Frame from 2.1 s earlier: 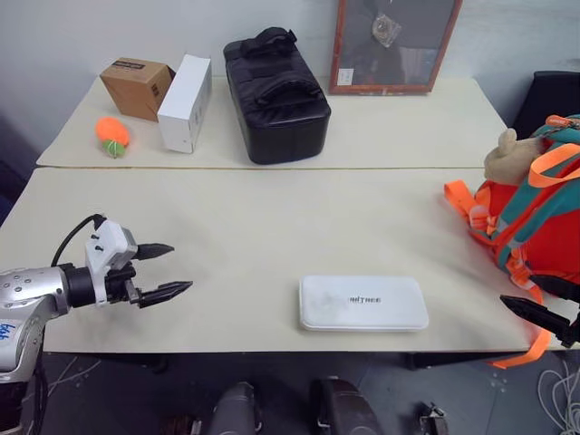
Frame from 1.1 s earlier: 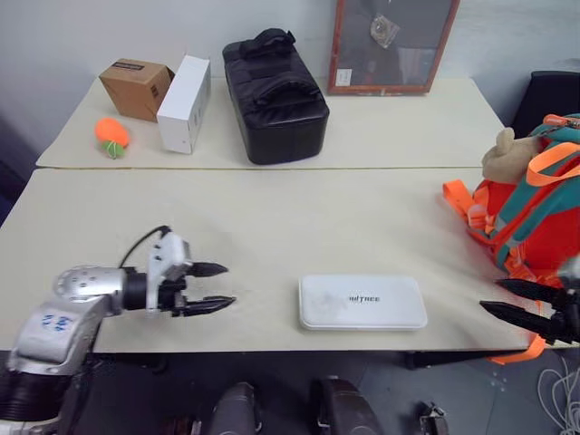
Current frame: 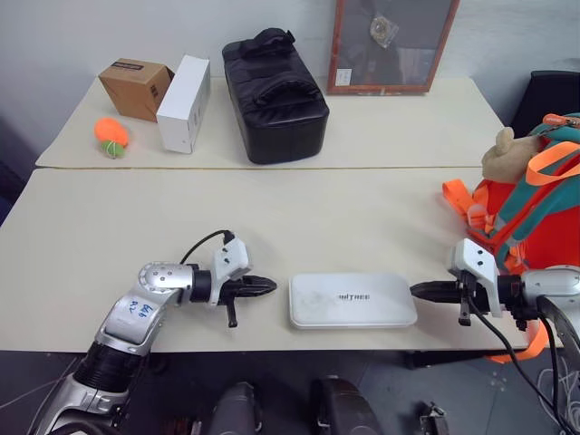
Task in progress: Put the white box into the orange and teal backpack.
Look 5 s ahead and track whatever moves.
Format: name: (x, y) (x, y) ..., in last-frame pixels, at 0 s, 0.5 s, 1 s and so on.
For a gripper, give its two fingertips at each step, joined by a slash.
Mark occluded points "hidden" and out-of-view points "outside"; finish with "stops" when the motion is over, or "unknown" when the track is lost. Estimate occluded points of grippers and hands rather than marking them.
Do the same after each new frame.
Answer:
white Unitree box: (353, 300) (351, 300) (339, 294) (332, 287) (334, 279) (324, 247) (288, 196) (266, 182) (250, 164) (245, 121) (256, 135)
orange and teal backpack: (547, 207) (547, 207) (547, 207) (547, 207) (547, 207) (547, 207) (547, 207) (544, 203) (514, 192) (413, 181) (405, 187)
beige plush zipper charm: (511, 160) (511, 160) (511, 160) (511, 160) (511, 160) (511, 160) (511, 160) (508, 155) (470, 151) (338, 177) (346, 195)
left gripper: (276, 285)/(276, 287) (269, 297)/(256, 294) (297, 292)/(286, 294) (317, 283)/(307, 289) (320, 279)/(312, 284) (303, 251)/(296, 257) (271, 209)/(267, 216) (253, 195)/(250, 204) (241, 177)/(238, 186) (236, 139)/(233, 148) (245, 152)/(242, 158)
right gripper: (410, 291)/(411, 288) (410, 304)/(411, 301) (397, 301)/(398, 297) (390, 299)/(391, 295) (392, 297)/(393, 293) (424, 283)/(433, 278) (496, 240)/(527, 233) (485, 187)/(512, 184) (453, 172)/(472, 173) (391, 198)/(400, 197) (392, 224)/(401, 220)

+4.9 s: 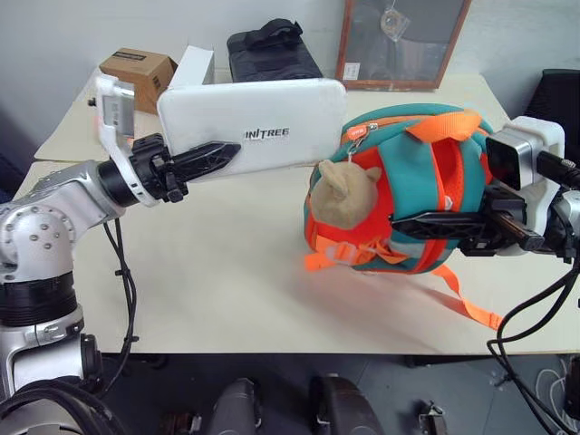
white Unitree box: (252, 128) (274, 162) (337, 174) hidden hidden hidden hidden hidden hidden hidden hidden
orange and teal backpack: (404, 187) (408, 189) (411, 188) (402, 187) (391, 186) (389, 184) (387, 183) (388, 185) (391, 189) (393, 193) (387, 195)
beige plush zipper charm: (343, 194) (357, 199) (350, 198) (318, 188) (333, 198) (341, 195) (336, 182) (312, 185) (297, 214) (282, 243) (267, 230)
left gripper: (242, 146)/(238, 155) (257, 176)/(256, 172) (323, 188)/(321, 181) (346, 192)/(344, 184) (288, 209)/(280, 168) (344, 226)/(334, 181) (336, 210)/(329, 187) (305, 206)/(301, 191) (290, 230)/(286, 216) (275, 253)/(271, 241) (258, 245)/(251, 223)
right gripper: (391, 224)/(400, 219) (396, 225)/(405, 220) (385, 227)/(394, 222) (372, 227)/(382, 222) (367, 227)/(376, 223) (363, 223)/(372, 219) (364, 223)/(373, 220) (374, 224)/(383, 221) (390, 226)/(399, 223) (406, 227)/(415, 225) (382, 263)/(409, 247)

